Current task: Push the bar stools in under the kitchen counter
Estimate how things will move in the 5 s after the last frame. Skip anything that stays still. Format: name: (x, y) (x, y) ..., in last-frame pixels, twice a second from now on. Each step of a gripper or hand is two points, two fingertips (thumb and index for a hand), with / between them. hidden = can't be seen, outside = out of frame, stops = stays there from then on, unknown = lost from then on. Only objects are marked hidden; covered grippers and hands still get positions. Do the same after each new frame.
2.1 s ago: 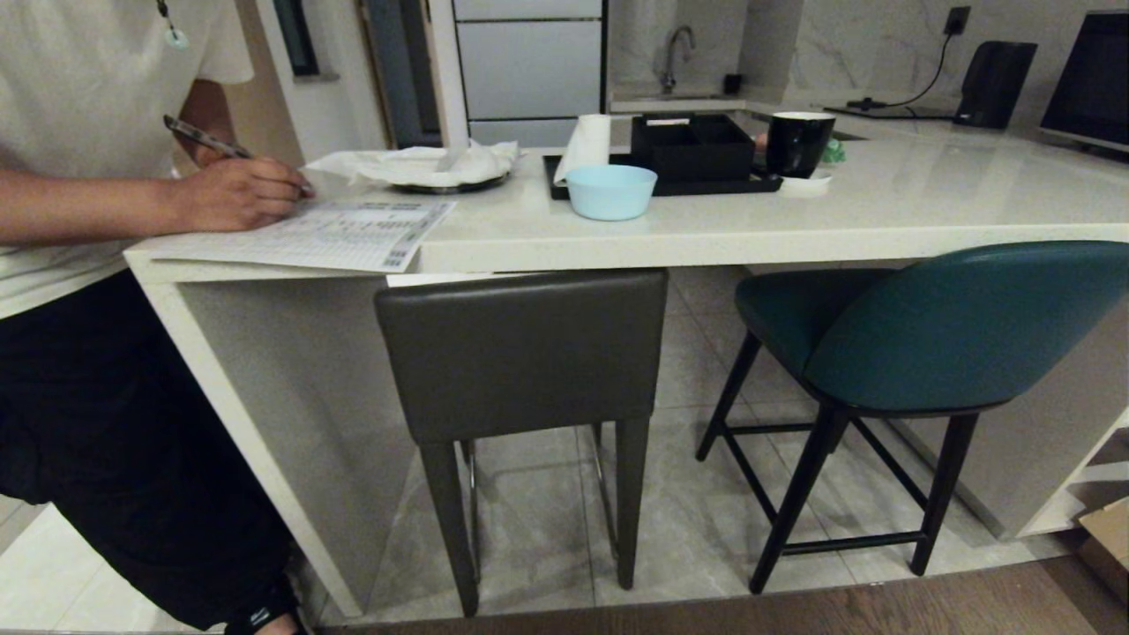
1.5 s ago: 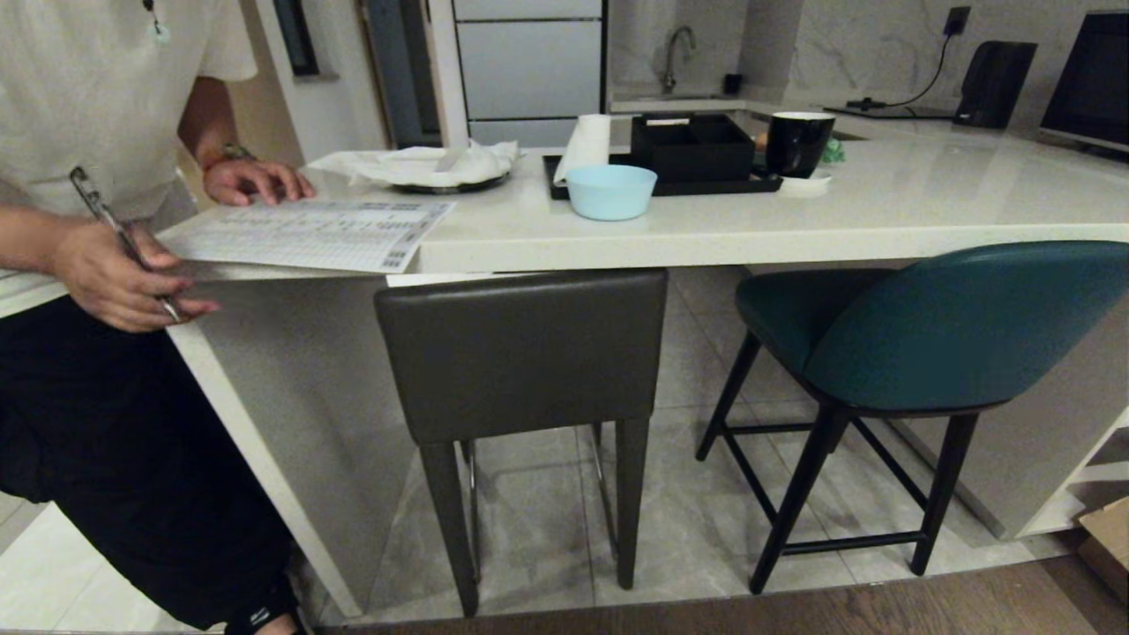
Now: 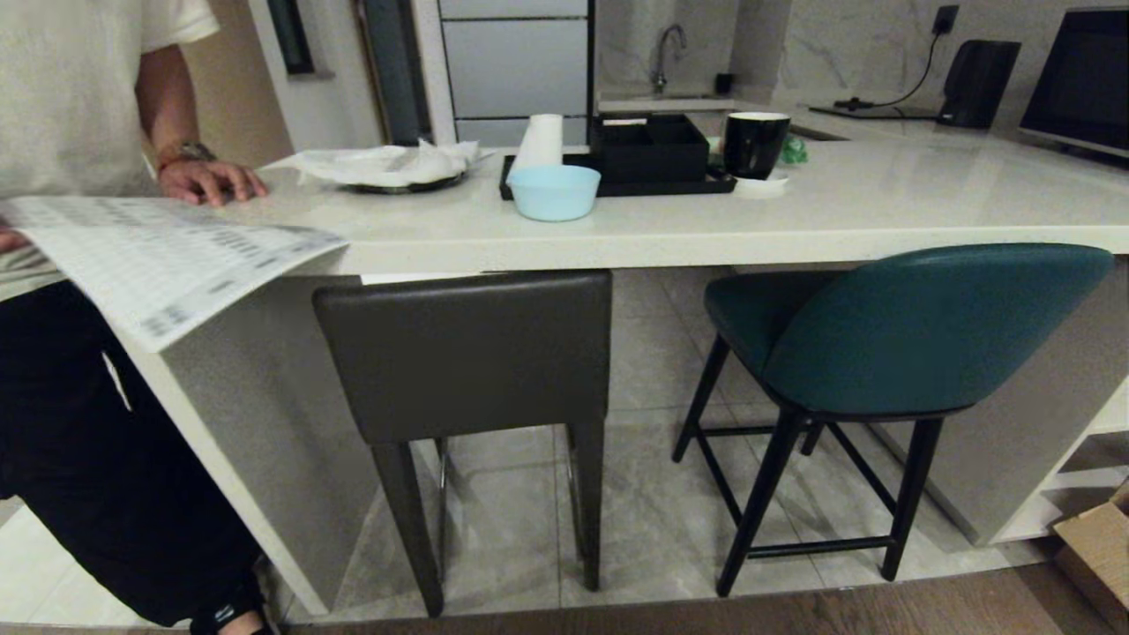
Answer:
teal bar stool: (875, 377) (837, 379) (783, 379) (725, 381) (663, 383) (600, 383) (598, 412) (600, 444) (603, 476) (610, 508) (610, 508)
hand on the right: (194, 203)/(220, 205) (133, 203)/(158, 205) outside outside outside outside outside outside outside outside outside

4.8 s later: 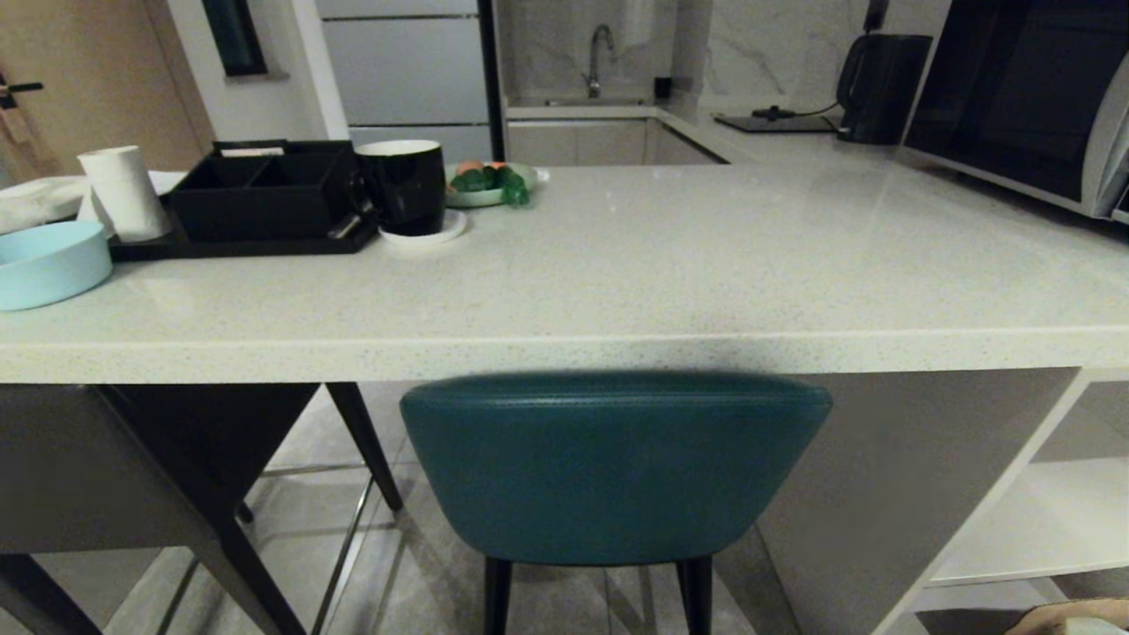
left gripper: outside outside (226, 534)/(116, 549) (319, 503)/(224, 506) (372, 455)/(287, 455) (389, 409)/(313, 414) (404, 393)/(327, 396) (419, 383)/(338, 384) (417, 390)/(338, 390) (413, 398)/(337, 398) (415, 406)/(340, 406)
right gripper: outside outside (997, 584)/(1095, 586) (909, 584)/(1002, 577) (839, 558)/(925, 551) (802, 492)/(880, 495) (792, 445)/(867, 451) (787, 405)/(861, 410) stops

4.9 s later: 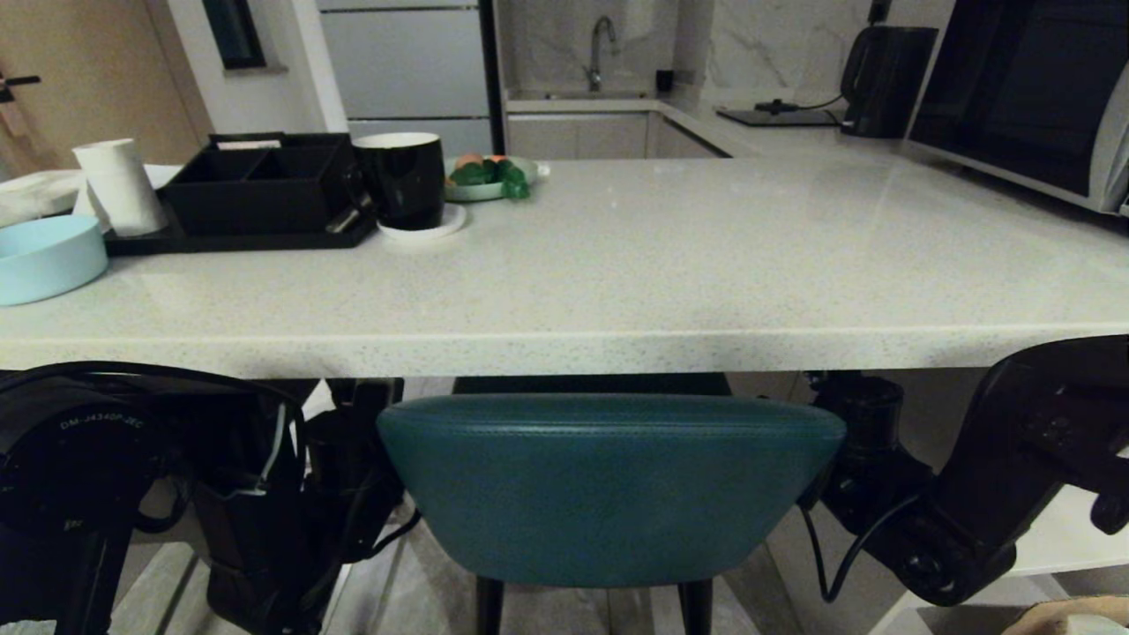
teal bar stool: (605, 519) (620, 528) (635, 538) (630, 538) (625, 530) (624, 529) (624, 529) (627, 528) (631, 532) (632, 533) (622, 524)
left gripper: (411, 404)/(337, 404) (426, 413)/(348, 413) (441, 422)/(358, 422) (438, 426)/(355, 425) (434, 427)/(351, 425) (434, 428)/(351, 426) (434, 428)/(351, 427) (437, 426)/(352, 424) (437, 430)/(353, 428) (437, 430)/(353, 429) (430, 419)/(346, 418)
right gripper: (778, 406)/(854, 406) (789, 412)/(864, 413) (799, 418)/(875, 420) (796, 413)/(872, 417) (793, 413)/(868, 415) (792, 413)/(868, 415) (792, 414)/(868, 416) (796, 417)/(872, 419) (799, 420)/(875, 421) (799, 418)/(875, 422) (788, 415)/(864, 419)

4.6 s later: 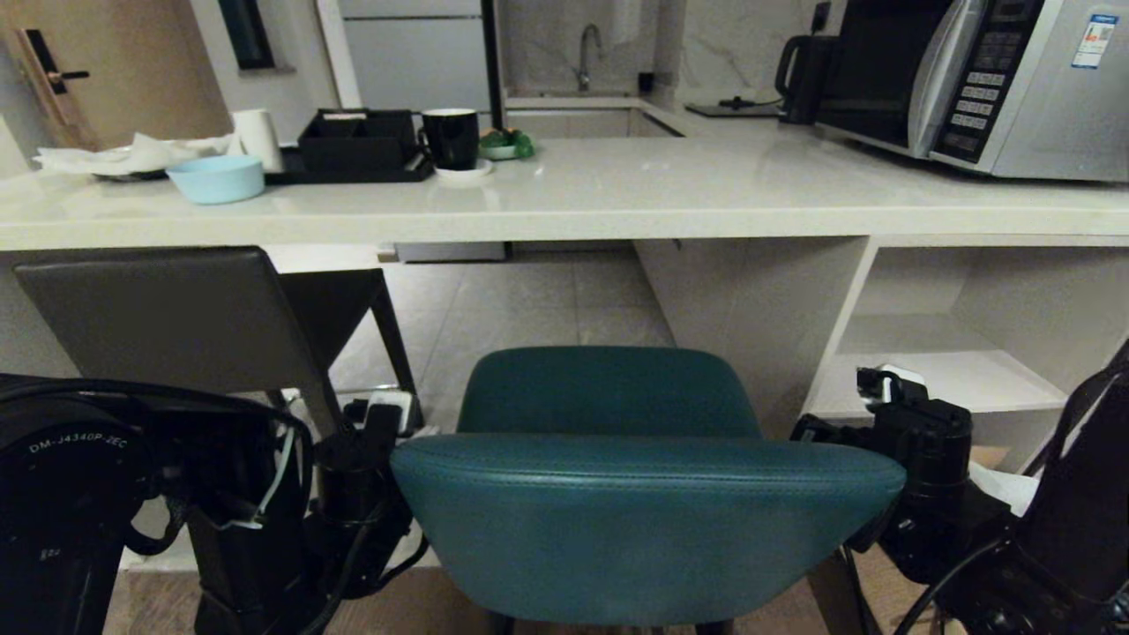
teal bar stool: (632, 533) (620, 522) (608, 511) (598, 503) (598, 506) (598, 508) (598, 510) (596, 508) (591, 499) (588, 476) (595, 482)
left gripper: (437, 430)/(353, 429) (428, 417)/(345, 415) (419, 403)/(336, 401) (410, 390)/(329, 388) (406, 382)/(325, 382) (401, 374)/(322, 375) (400, 401)/(318, 401) (404, 459)/(319, 459) (416, 457)/(333, 457) (423, 432)/(342, 429) (414, 440)/(335, 436)
right gripper: (799, 418)/(875, 422) (785, 414)/(861, 418) (771, 410)/(847, 414) (764, 405)/(840, 409) (785, 393)/(862, 397) (806, 381)/(883, 386) (821, 395)/(901, 402) (815, 433)/(901, 442) (789, 443)/(874, 449) (775, 451)/(858, 455) (784, 444)/(867, 447)
hand on the left: outside outside outside outside outside outside outside outside (318, 39)/(323, 45) (260, 50)/(257, 60) (220, 45)/(226, 57)
hand on the right: outside outside outside outside outside outside outside outside outside (300, 85)/(307, 97) (312, 111)/(322, 120)

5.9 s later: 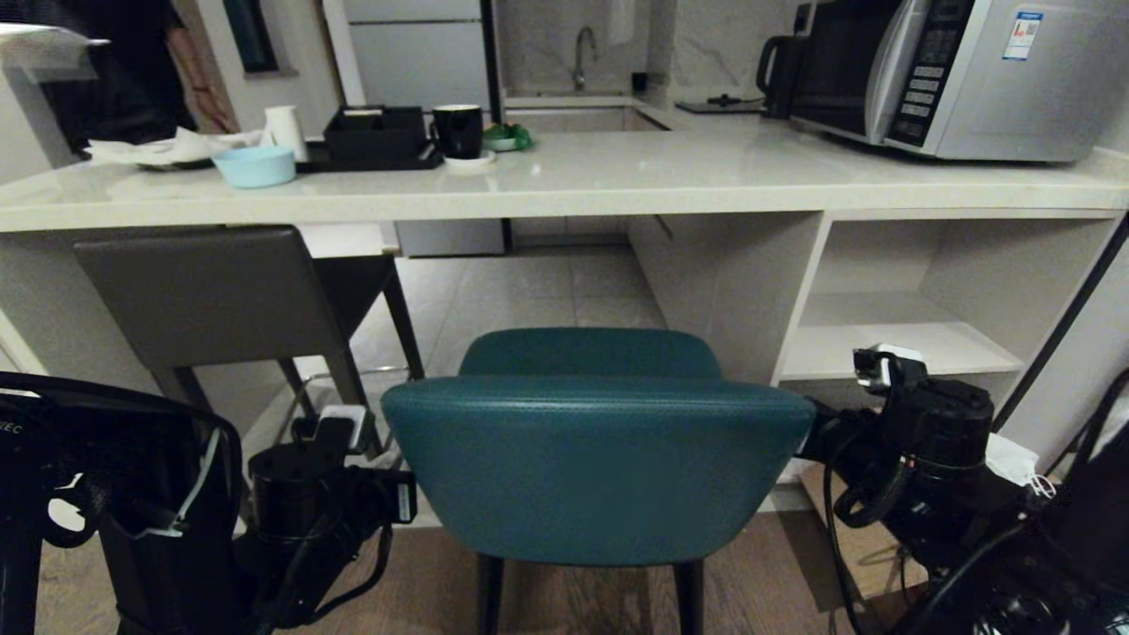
teal bar stool: (595, 485) (581, 473) (581, 472) (590, 469) (590, 469) (588, 469) (591, 468) (594, 465) stops
left gripper: (411, 448)/(330, 443) (407, 435)/(323, 431) (412, 437)/(329, 433) (406, 442)/(323, 438) (409, 439)/(327, 436) (379, 413)/(297, 411) (389, 385)/(307, 387) (410, 377)/(329, 377) (416, 376)/(337, 374) (421, 376)/(341, 373) (402, 381)/(323, 380)
right gripper: (796, 393)/(871, 399) (769, 412)/(845, 415) (764, 420)/(840, 424) (778, 402)/(852, 406) (779, 398)/(853, 402) (778, 399)/(852, 402) (780, 400)/(854, 403) (779, 393)/(853, 396) (775, 381)/(848, 383) (775, 375)/(847, 376) (787, 378)/(860, 380)
hand on the right: (206, 127)/(222, 136) (50, 162)/(74, 170) outside outside outside outside outside outside outside outside outside

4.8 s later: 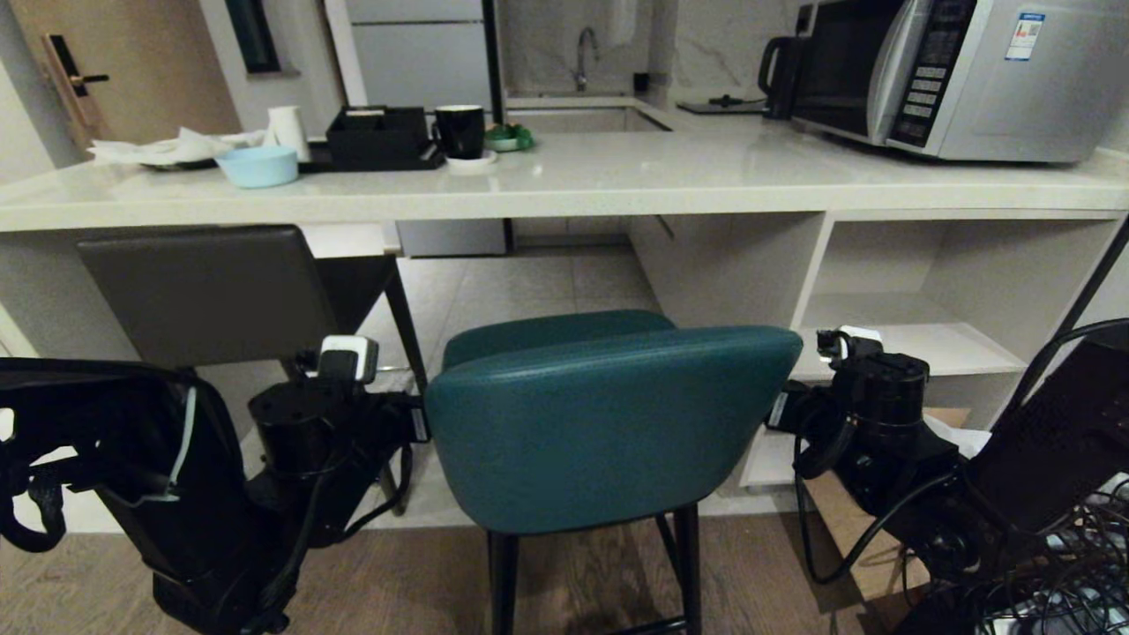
left gripper: (422, 376)/(342, 374) (373, 389)/(294, 389) (333, 435)/(242, 435) (205, 428)/(96, 453) outside outside outside outside outside outside outside
right gripper: (778, 376)/(850, 377) (800, 382)/(874, 383) (857, 402)/(940, 410) (1017, 423)/(1096, 453) outside outside outside outside outside outside outside

